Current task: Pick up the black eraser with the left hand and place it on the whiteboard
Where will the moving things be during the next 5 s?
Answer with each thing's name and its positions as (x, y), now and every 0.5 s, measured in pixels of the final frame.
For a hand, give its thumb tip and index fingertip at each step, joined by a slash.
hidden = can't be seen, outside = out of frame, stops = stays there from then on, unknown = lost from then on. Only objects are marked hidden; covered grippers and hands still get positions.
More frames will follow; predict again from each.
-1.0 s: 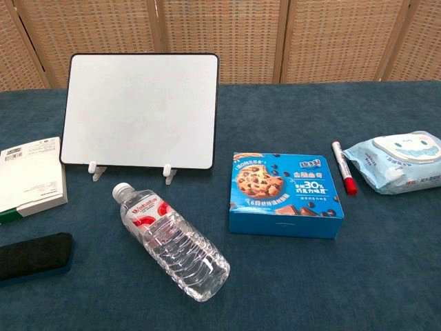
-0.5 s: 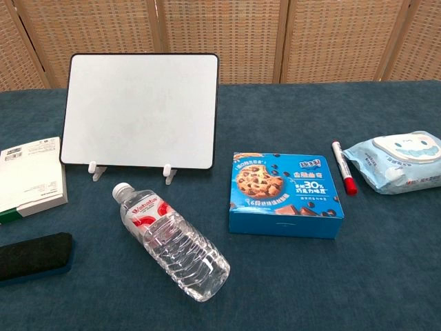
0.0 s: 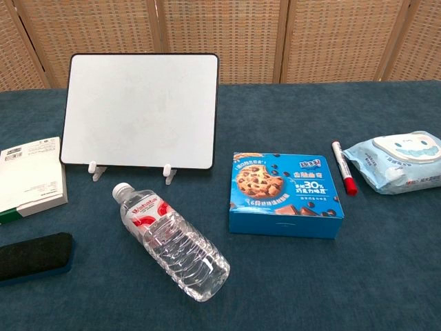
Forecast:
black eraser with blue base: (32, 259) (32, 259) (32, 259) (32, 259) (32, 259) (32, 259) (32, 259) (32, 259) (32, 259) (34, 254) (33, 222)
left robot hand: outside outside (0, 245)/(5, 190) (0, 259)/(5, 205) (0, 272)/(10, 218) (3, 275)/(26, 221) (13, 277)/(41, 224) (19, 283)/(47, 231) (20, 287)/(47, 237) (24, 277)/(46, 233) (27, 242)/(45, 203)

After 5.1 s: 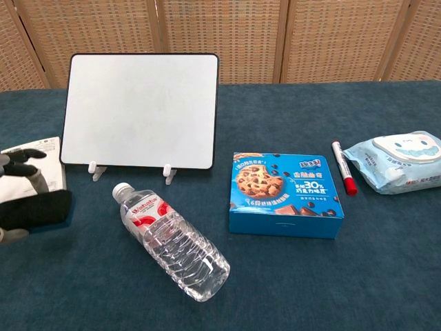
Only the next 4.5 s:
black eraser with blue base: (32, 213) (42, 121) (63, 76) (93, 75) (117, 82) (126, 88) (127, 93) stops
left robot hand: (27, 233)/(45, 194) (42, 139)/(54, 102) (65, 94)/(78, 61) (92, 92)/(106, 60) (113, 97)/(128, 68) (121, 103)/(136, 74) (123, 107)/(137, 79) (120, 110)/(141, 71) (101, 114)/(120, 52) (74, 118)/(83, 33)

